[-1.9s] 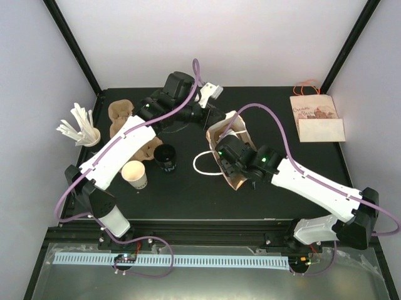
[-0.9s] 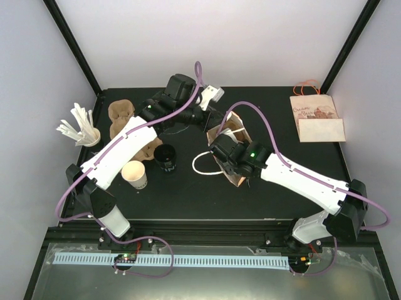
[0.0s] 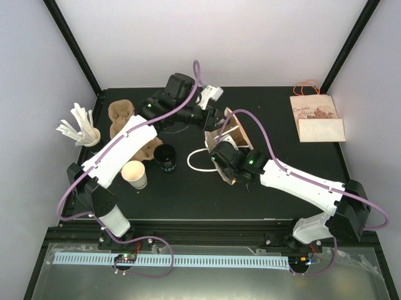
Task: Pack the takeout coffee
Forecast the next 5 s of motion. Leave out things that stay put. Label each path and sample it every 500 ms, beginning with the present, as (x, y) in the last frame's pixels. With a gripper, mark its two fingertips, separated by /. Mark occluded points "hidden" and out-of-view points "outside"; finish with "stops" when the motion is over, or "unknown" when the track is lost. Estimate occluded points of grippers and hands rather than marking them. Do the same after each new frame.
brown paper bag with white handles: (229, 146) (230, 152) (235, 154) (230, 159) (229, 165) (233, 166) stops
brown pulp cup carrier: hidden (231, 148) (235, 150) (228, 158) (228, 166) stops
left gripper: (222, 126)/(226, 119) (211, 88)/(212, 84) (220, 105)/(222, 100) (227, 128)/(231, 125) (220, 135)/(223, 132) (218, 137)/(221, 135) (223, 136)/(226, 133) (225, 123)/(228, 118) (222, 112)/(224, 108) (218, 121)/(220, 118) (216, 132)/(219, 129)
right gripper: (226, 173)/(237, 167) (232, 176)/(242, 169) (236, 178)/(245, 168) (232, 176)/(240, 164) (232, 175)/(239, 162) (233, 174)/(239, 161) (230, 173)/(235, 158) stops

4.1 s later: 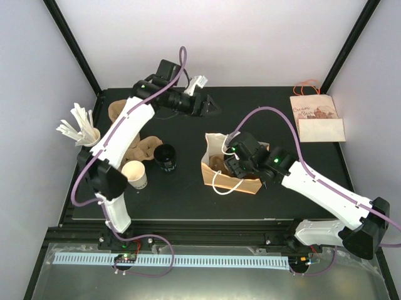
brown paper bag with white handles: (234, 164) (234, 164) (235, 164) (236, 162) (237, 157) (238, 153) (229, 156) (231, 153) (230, 151) (228, 149) (225, 145)
white coffee cup with black lid: (231, 164) (231, 163) (232, 163) (235, 160) (240, 158) (245, 156) (239, 162) hidden hidden hidden hidden
brown pulp cup carrier: (229, 167) (229, 167) (229, 167) (231, 165) (232, 162) (234, 159) (226, 159) (227, 154) (227, 148) (227, 147) (226, 146)
left gripper: (219, 113)/(221, 110) (217, 124)/(220, 121) (215, 135)/(219, 132) (214, 137)/(218, 134) (213, 136)/(217, 133) (211, 136)/(215, 133) (206, 149)/(209, 146) (209, 151)/(212, 147) (210, 150)/(213, 146) (210, 146)/(213, 143) (209, 137)/(213, 133)
right gripper: (228, 172)/(232, 157) (229, 172)/(233, 156) (229, 171)/(234, 156) (234, 170)/(237, 153) (240, 168)/(241, 151) (247, 166)/(245, 148) (239, 170)/(238, 154) (237, 166)/(236, 151) (241, 159)/(237, 144) (242, 151)/(236, 138) (239, 142)/(231, 129)

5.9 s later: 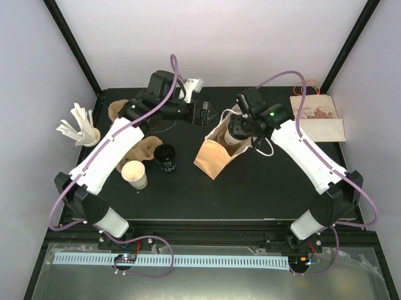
brown paper bag with white handles: (222, 145) (221, 147) (221, 148) (222, 149) (224, 149) (225, 150) stops
white coffee cup with black lid: (234, 134) (228, 135) (232, 135) (231, 137) (230, 138) (229, 139) (228, 139) (229, 139) (228, 137) (227, 140) (226, 143)
left gripper: (216, 116)/(217, 112) (222, 120)/(223, 116) (209, 130)/(211, 127) (207, 126)/(210, 119) (204, 118)/(209, 106) (202, 110)/(208, 93) (189, 101)/(197, 87) (199, 106)/(208, 95) (204, 102)/(211, 93) (206, 113)/(213, 101) (207, 122)/(213, 109)
right gripper: (241, 137)/(229, 126) (236, 138)/(223, 127) (241, 139)/(227, 127) (239, 141)/(226, 128) (238, 142)/(226, 129) (237, 143)/(225, 130) (234, 144)/(224, 130) (232, 145)/(225, 129) (229, 142)/(222, 126) (228, 145)/(222, 129) (227, 149)/(221, 133)

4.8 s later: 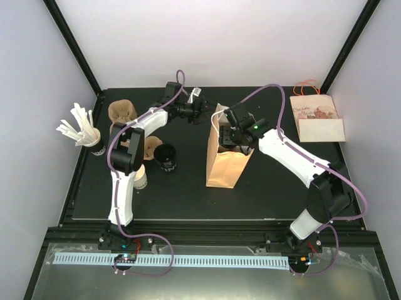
brown paper bag with white handles: (228, 150) (226, 155) (230, 167) (231, 173) (227, 177) (224, 178) (222, 179) (222, 180) (222, 180) (222, 181) (224, 174)
white coffee cup with black lid: (227, 141) (225, 148) (225, 156) (224, 164) hidden hidden hidden hidden hidden hidden hidden
brown pulp cup carrier: hidden hidden (228, 172) (227, 176) (226, 180) (222, 181) (220, 182) (221, 182) (221, 182) (221, 182) (224, 179)
left gripper: (207, 119)/(214, 106) (207, 128)/(212, 117) (208, 139)/(212, 128) (208, 144)/(212, 136) (210, 132)/(216, 120) (203, 126)/(213, 116) (199, 130)/(209, 122) (203, 143)/(208, 139) (203, 147)/(207, 143) (204, 146)/(208, 143) (207, 140)/(211, 136)
right gripper: (228, 148)/(222, 131) (225, 155)/(219, 139) (227, 166)/(219, 149) (226, 174)/(218, 160) (227, 183)/(217, 169) (223, 183)/(213, 169) (219, 182)/(210, 167) (219, 182)/(211, 168) (219, 182)/(211, 168) (220, 183)/(211, 168) (222, 182)/(214, 168)

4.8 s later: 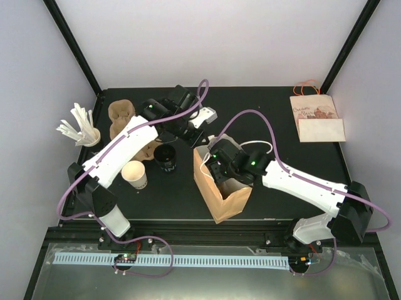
brown paper bag with white handles: (222, 181) (228, 162) (228, 163) (227, 165) (226, 172) (226, 172) (226, 171) (227, 168) (228, 166) (229, 163) (233, 155)
brown pulp cup carrier: (222, 182) (229, 173) (230, 174) (229, 176) (227, 179) (227, 178) (226, 177) (227, 174) (228, 171) (229, 168) (233, 160)
left gripper: (206, 144)/(210, 140) (208, 133)/(212, 130) (208, 137)/(212, 133) (207, 142)/(211, 138) (202, 148)/(206, 144) (199, 147)/(203, 143) (197, 144)/(201, 141) (200, 140)/(203, 136) (202, 135)/(206, 131) (204, 130)/(208, 126) (205, 126)/(207, 123)
right gripper: (220, 183)/(211, 169) (227, 179)/(218, 165) (226, 180)/(217, 166) (224, 182)/(215, 167) (221, 184)/(212, 171) (220, 184)/(211, 170) (220, 181)/(211, 168) (221, 178)/(211, 164) (223, 175)/(211, 161) (224, 170)/(212, 156) (226, 159)/(215, 146)

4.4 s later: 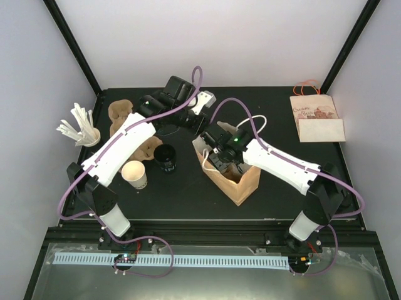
brown paper bag with white handles: (229, 164) (233, 156) (237, 149) (239, 146) (241, 149) (235, 145) (218, 130) (200, 116) (190, 111) (182, 110) (182, 110)
white coffee cup with black lid: hidden hidden hidden hidden (241, 138) (236, 134) (217, 121) (199, 109) (189, 105) (182, 103) (182, 103)
brown pulp cup carrier: (229, 169) (232, 161) (236, 154) hidden hidden hidden hidden hidden hidden hidden hidden
left gripper: (204, 131)/(208, 126) (205, 127)/(207, 123) (204, 124)/(206, 121) (203, 125)/(205, 122) (204, 129)/(205, 125) (201, 125)/(202, 122) (196, 104)/(198, 101) (191, 83)/(193, 80) (175, 92)/(176, 86) (155, 111)/(155, 101) (153, 148)/(154, 142)
right gripper: (224, 172)/(212, 157) (226, 161)/(215, 147) (226, 151)/(215, 138) (217, 146)/(209, 131) (217, 141)/(210, 125) (219, 137)/(213, 121) (225, 132)/(220, 115) (231, 127)/(227, 108) (229, 128)/(226, 108) (225, 130)/(221, 109) (225, 139)/(222, 118)

